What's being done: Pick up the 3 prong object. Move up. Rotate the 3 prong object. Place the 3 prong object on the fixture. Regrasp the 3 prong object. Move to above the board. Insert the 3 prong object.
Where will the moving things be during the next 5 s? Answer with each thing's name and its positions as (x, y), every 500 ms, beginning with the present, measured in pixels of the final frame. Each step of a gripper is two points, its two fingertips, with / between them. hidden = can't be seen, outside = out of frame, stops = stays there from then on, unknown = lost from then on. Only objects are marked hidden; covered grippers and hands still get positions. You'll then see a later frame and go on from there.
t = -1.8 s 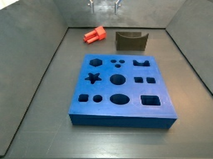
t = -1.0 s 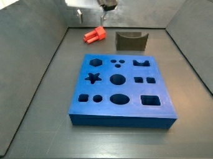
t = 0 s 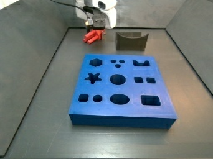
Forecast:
red three-prong peg: (94, 35) (94, 35) (93, 34) (92, 32) (91, 24) (87, 22) (83, 22) (82, 22) (82, 21) (83, 21) (86, 20)
gripper: (103, 39)/(90, 34) (100, 37)/(94, 35) (99, 37)/(93, 35) (100, 37)/(94, 35) (100, 28)/(93, 26) (94, 27)/(88, 25) (93, 28)/(88, 25) (92, 28)/(89, 24) (90, 28)/(90, 24) (89, 28)/(92, 24) (88, 27)/(93, 25)

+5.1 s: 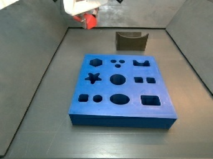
red three-prong peg: (86, 20) (88, 20) (89, 20) (89, 20) (89, 28) (90, 33) stops
gripper: (87, 27)/(93, 25) (87, 27)/(94, 25) (86, 26)/(94, 26) (86, 26)/(94, 26) (86, 35)/(94, 35) (82, 40)/(99, 40) (82, 32)/(100, 32) (81, 21)/(100, 21) (80, 23)/(98, 21) (82, 25)/(97, 20) (84, 26)/(94, 19)

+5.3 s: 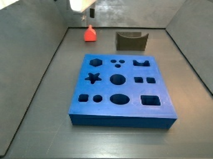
red three-prong peg: (90, 34) (90, 34) (90, 34) (90, 34) (90, 34) (90, 34) (90, 34) (90, 34) (90, 33) (90, 29) (89, 20)
gripper: (86, 26)/(93, 19) (89, 26)/(90, 19) (93, 26)/(87, 19) (95, 25)/(84, 19) (98, 24)/(82, 20) (99, 23)/(80, 21) (99, 25)/(80, 24) (98, 35)/(81, 34) (99, 40)/(82, 39) (95, 36)/(87, 36) (94, 27)/(86, 26)

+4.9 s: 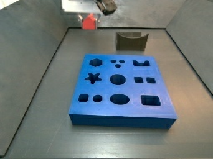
red three-prong peg: (90, 22) (89, 13) (88, 3) (87, 0) hidden hidden hidden (122, 1) (128, 2) (132, 7) (133, 15)
gripper: (94, 29)/(86, 28) (94, 22)/(86, 21) (93, 9)/(84, 9) outside outside outside outside (128, 3)/(117, 4) (135, 4)/(125, 4) (141, 7)/(130, 8) (138, 25)/(129, 24)

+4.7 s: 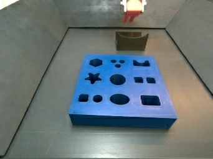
red three-prong peg: (133, 10) (133, 18) (133, 27) (133, 32) stops
gripper: (139, 15)/(129, 15) (138, 31)/(129, 30) (138, 34)/(129, 34) (145, 30)/(125, 29) (149, 14)/(127, 13) (153, 2)/outside (153, 2)/outside (152, 2)/outside (151, 1)/outside outside outside

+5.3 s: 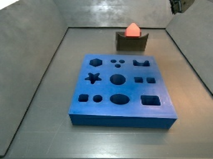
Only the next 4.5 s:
red three-prong peg: (133, 32) (133, 32) (133, 32) (132, 32) (132, 23) (133, 13) (133, 3) hidden hidden hidden
gripper: outside (144, 12)/(122, 10) (141, 25)/(121, 25) (140, 35)/(121, 35) (136, 31)/(127, 31) (137, 17)/(128, 16) (138, 0)/outside outside outside outside

